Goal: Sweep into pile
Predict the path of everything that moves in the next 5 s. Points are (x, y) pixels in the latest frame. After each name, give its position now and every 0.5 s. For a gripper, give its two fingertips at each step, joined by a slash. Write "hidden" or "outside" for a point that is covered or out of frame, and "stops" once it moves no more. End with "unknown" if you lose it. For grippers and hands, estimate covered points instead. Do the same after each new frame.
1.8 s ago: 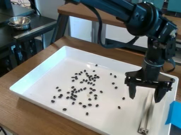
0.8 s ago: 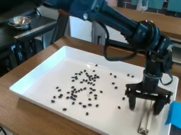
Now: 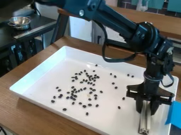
silver metal bar: (146, 110) (129, 105) (103, 97) (73, 91) (46, 85) (57, 78) (92, 83) (126, 88) (143, 90) (134, 87) (122, 83)
black beans: (85, 88) (85, 88) (84, 88) (77, 86) (64, 84) (60, 83) stops
black robot gripper: (139, 113)/(152, 115) (123, 106)/(135, 108) (98, 97)/(109, 99) (68, 91)/(78, 94) (42, 83)/(52, 86) (54, 77)/(64, 80) (87, 83)/(98, 85) (120, 88)/(132, 90) (137, 91)/(148, 92) (128, 88)/(139, 90) (116, 85)/(126, 87)

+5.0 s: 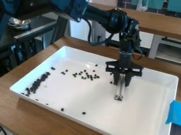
silver metal bar: (122, 83) (101, 77) (87, 72) (77, 69) (68, 75) (54, 81) (56, 80) (64, 79) (92, 97) (103, 112) (100, 114)
black beans: (59, 83) (57, 82) (53, 81) (50, 81) (44, 87) (37, 91) (35, 93) (33, 93) stops
white tray: (103, 93) (103, 93) (103, 93) (103, 93) (101, 97) (99, 99) (99, 100) stops
blue tape: (175, 113) (175, 113) (175, 113) (175, 113) (175, 115) (175, 116) stops
black robot gripper: (116, 85)/(126, 87) (96, 79)/(106, 80) (82, 75)/(92, 74) (72, 72)/(82, 71) (64, 78)/(74, 76) (49, 83)/(60, 81) (51, 83)/(62, 81) (59, 81)/(70, 80) (86, 98)/(98, 97) (97, 112)/(109, 112) (94, 113)/(107, 114)

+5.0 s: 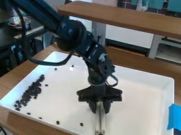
silver metal bar: (100, 114) (77, 105) (58, 101) (45, 93) (54, 87) (70, 104) (73, 107) (54, 98) (65, 88) (75, 78) (86, 68)
black robot gripper: (94, 113)/(107, 114) (71, 105)/(83, 106) (53, 99)/(64, 101) (41, 92)/(53, 94) (48, 86)/(61, 87) (64, 103)/(77, 104) (68, 107)/(80, 108) (49, 96)/(61, 98) (60, 87)/(71, 88) (70, 79)/(81, 79) (81, 70)/(91, 70)

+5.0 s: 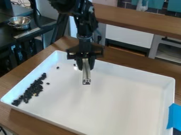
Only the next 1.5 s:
silver metal bar: (86, 68) (80, 68) (78, 69) (82, 79)
black robot gripper: (81, 70)/(91, 70) (75, 70)/(85, 70) (73, 71)/(83, 70) (76, 81)/(87, 81)

